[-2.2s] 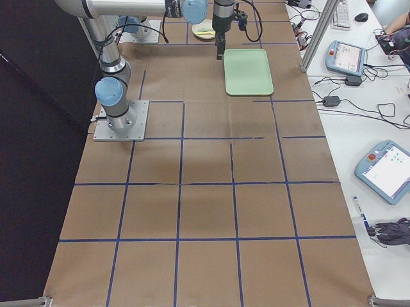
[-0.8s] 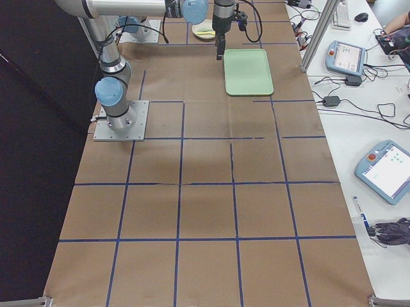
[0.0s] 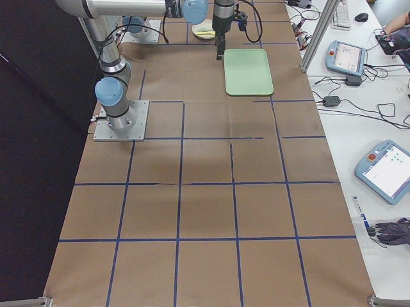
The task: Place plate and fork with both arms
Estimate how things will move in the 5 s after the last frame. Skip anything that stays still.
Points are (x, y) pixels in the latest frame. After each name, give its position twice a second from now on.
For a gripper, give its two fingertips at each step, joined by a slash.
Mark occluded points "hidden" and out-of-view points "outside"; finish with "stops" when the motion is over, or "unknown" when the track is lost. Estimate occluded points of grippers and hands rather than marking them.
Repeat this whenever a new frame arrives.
robot's left gripper: outside outside/(209, 2) (210, 3)/(208, 9) (210, 10)/(209, 14) (210, 15)/(209, 19) (209, 19)/(208, 21) stops

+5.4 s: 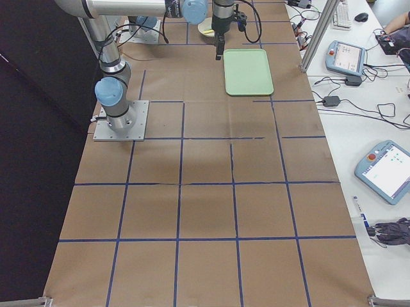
white round plate: (212, 27) (221, 30) (231, 40) (241, 50) (250, 60) (251, 62) stops
yellow plastic fork: (215, 30) (223, 33) (232, 43) (242, 55) (251, 65) (252, 67) stops
pale green spoon: (214, 26) hidden hidden hidden (251, 60) (252, 62) stops
robot's left gripper: (214, 17)/(214, 17) (222, 21)/(222, 21) (235, 31)/(235, 31) (245, 43)/(245, 43) (249, 51)/(249, 51) (249, 52)/(249, 53) (244, 33)/(245, 38) (228, 0)/(228, 6) outside outside outside
robot's right gripper: (217, 47)/(218, 60) (217, 47)/(218, 60) (217, 47)/(218, 60) (217, 47)/(218, 60) (217, 47)/(218, 60) (217, 47)/(218, 60) (217, 47)/(218, 60) (219, 45)/(220, 58) (232, 44)/(233, 57) (244, 41)/(245, 52) (250, 47)/(251, 57)

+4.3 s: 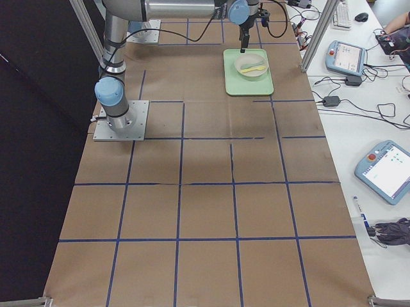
robot's right gripper: (240, 41)/(241, 53) (248, 43)/(249, 53) (252, 54)/(253, 63) (251, 62)/(252, 68) (249, 64)/(249, 70) (250, 65)/(250, 71) (249, 68)/(249, 73) (249, 68)/(249, 73) (249, 69)/(249, 72) (250, 69)/(250, 71) (252, 65)/(252, 67)

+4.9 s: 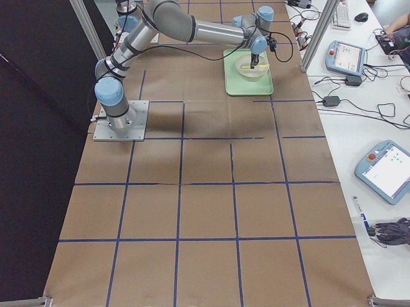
yellow plastic fork: (255, 67) (255, 67) (255, 70) (256, 79) (254, 85) stops
robot's right gripper: (252, 66)/(252, 68) (251, 63)/(251, 65) (252, 70)/(253, 73) (251, 81)/(251, 83) (248, 86)/(249, 88) (250, 82)/(250, 88) (250, 69)/(251, 80) (245, 58)/(247, 70) (225, 51)/(226, 64) (217, 50)/(217, 63) (216, 48)/(217, 61)

